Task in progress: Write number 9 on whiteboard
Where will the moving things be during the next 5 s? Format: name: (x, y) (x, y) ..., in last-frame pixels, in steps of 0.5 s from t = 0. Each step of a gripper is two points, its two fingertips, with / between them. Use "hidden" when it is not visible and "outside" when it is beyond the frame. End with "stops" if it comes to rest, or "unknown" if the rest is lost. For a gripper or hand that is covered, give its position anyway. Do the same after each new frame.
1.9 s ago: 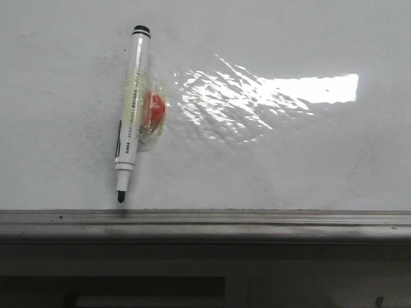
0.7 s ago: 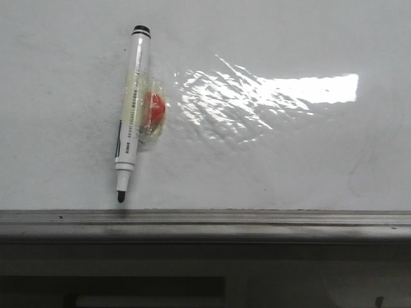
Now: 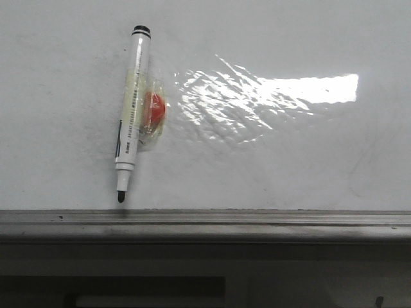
white marker with taped red magnet: (136, 110) (136, 110) (136, 110) (136, 110) (136, 110) (136, 110) (141, 106) (172, 76) (175, 65) (174, 75) (259, 41)
left gripper: outside outside outside outside (10, 87)/(0, 99) (79, 120)/(60, 124) (150, 151)/(123, 145) (161, 142)/(140, 122) (148, 148)/(125, 103) (147, 154)/(125, 105) outside

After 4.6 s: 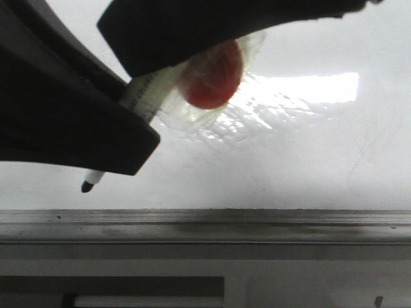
white marker with taped red magnet: (173, 77) (280, 32) (282, 7) (315, 7) (318, 9) (310, 12) (347, 113) (330, 45) (265, 35) (244, 51) (233, 89)
left gripper: (146, 155)/(125, 106) outside outside outside outside outside outside (10, 27)/(0, 19) (171, 81)/(157, 53) (226, 108)/(196, 64) (204, 164)/(176, 113)
right gripper: (118, 51)/(154, 55) outside outside outside outside outside (312, 127)/(334, 125) outside (207, 8)/(234, 10) (193, 18)/(225, 22) (161, 71)/(199, 71)

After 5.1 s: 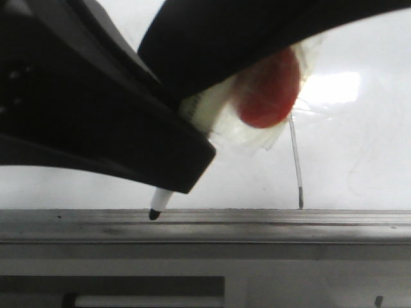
white marker with taped red magnet: (231, 93) (220, 77) (169, 48) (152, 41) (158, 48) (163, 54) stops
left gripper: (201, 171)/(173, 119) (198, 153)/(177, 112) (172, 89)/(150, 80) (165, 72)/(137, 76) (180, 72)/(142, 84) (196, 72)/(147, 91) outside outside outside outside outside

